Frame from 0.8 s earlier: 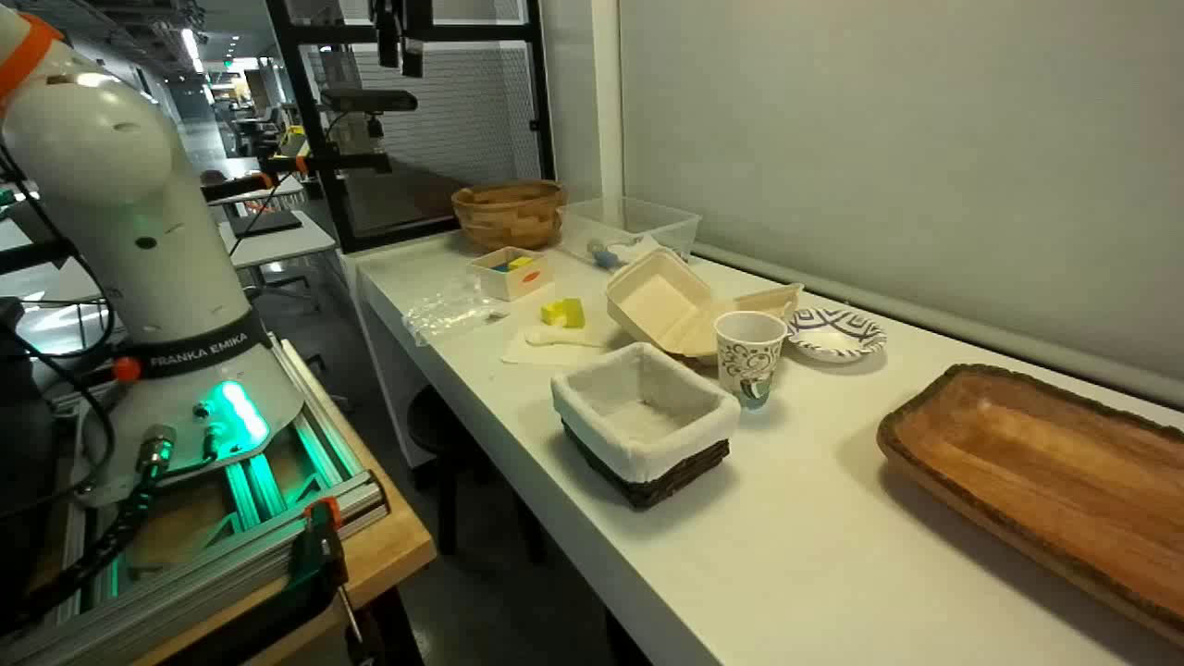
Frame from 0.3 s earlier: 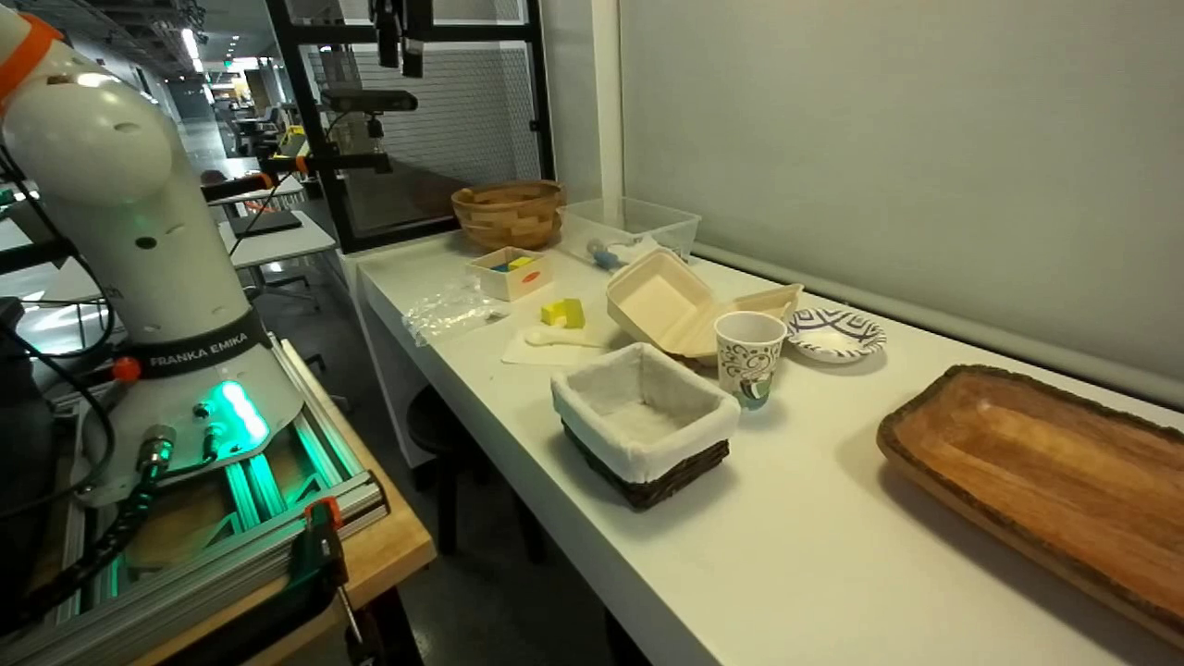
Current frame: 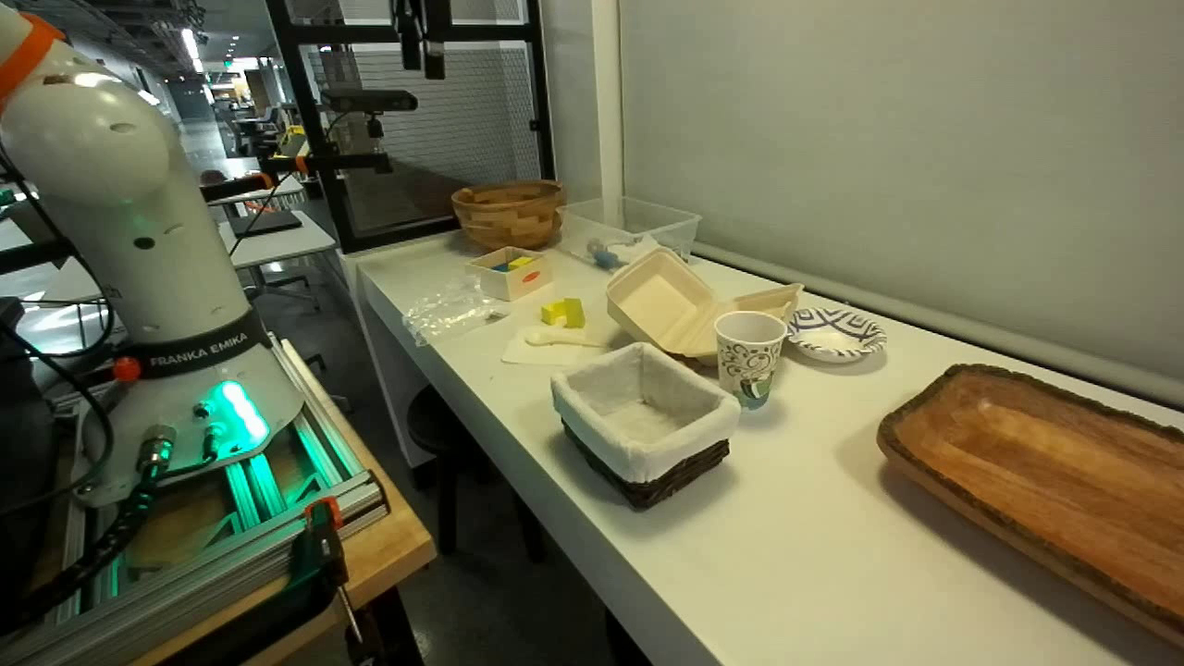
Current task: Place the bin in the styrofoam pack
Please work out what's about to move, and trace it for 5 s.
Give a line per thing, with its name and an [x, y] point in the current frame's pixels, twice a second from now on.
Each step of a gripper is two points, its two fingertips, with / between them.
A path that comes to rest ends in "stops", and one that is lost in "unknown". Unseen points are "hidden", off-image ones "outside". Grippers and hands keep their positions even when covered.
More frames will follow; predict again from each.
gripper: [438, 81]/[416, 72] [491, 130]/[471, 121] [538, 209]/[511, 195] [570, 253]/[542, 237] [568, 274]/[540, 249] [586, 315]/[552, 284] [605, 340]/[567, 307] [625, 355]/[585, 322] [621, 369]/[588, 341] [605, 372]/[596, 364] [612, 360]/[606, 354]

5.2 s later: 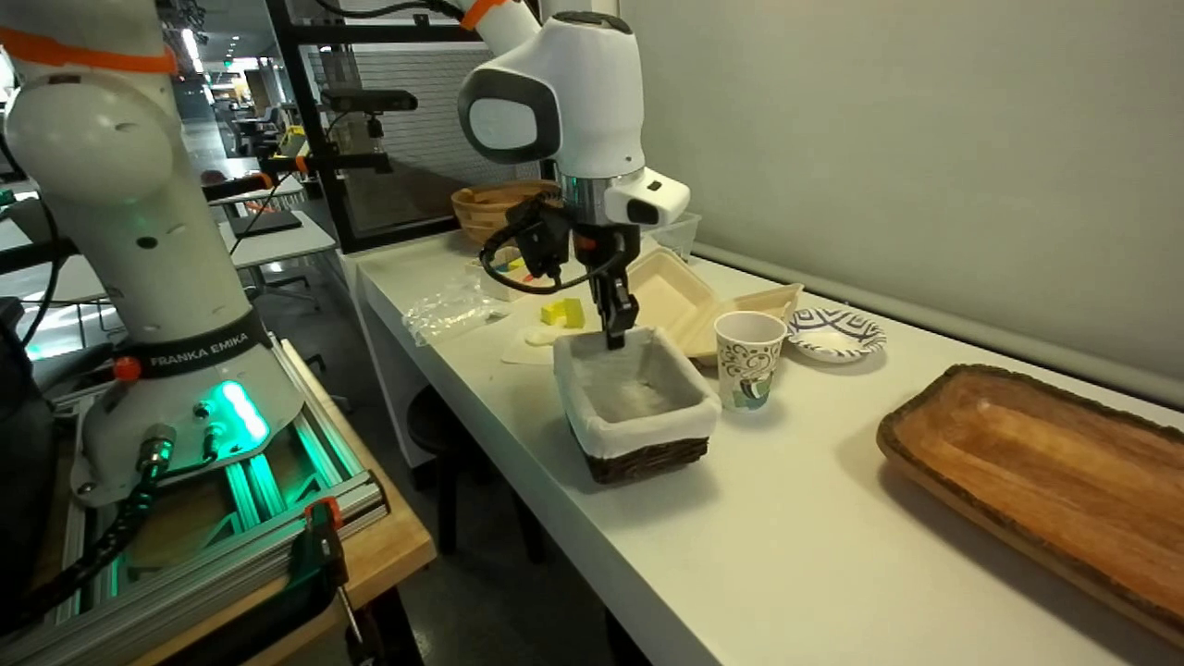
cloth-lined wicker bin: [636, 403] [623, 353] [620, 341] [625, 288] [669, 256] [692, 267] [681, 275] [663, 279] [660, 284] stops
gripper: [615, 347]/[610, 340] [623, 301]/[622, 295] [620, 293]/[619, 287] [634, 244]/[635, 239] [693, 213]/[696, 207] [722, 232]/[726, 226] [710, 245]/[715, 240] [688, 248]/[692, 244] [689, 257]/[692, 252] [674, 263]/[680, 251] [687, 248]/[687, 226]

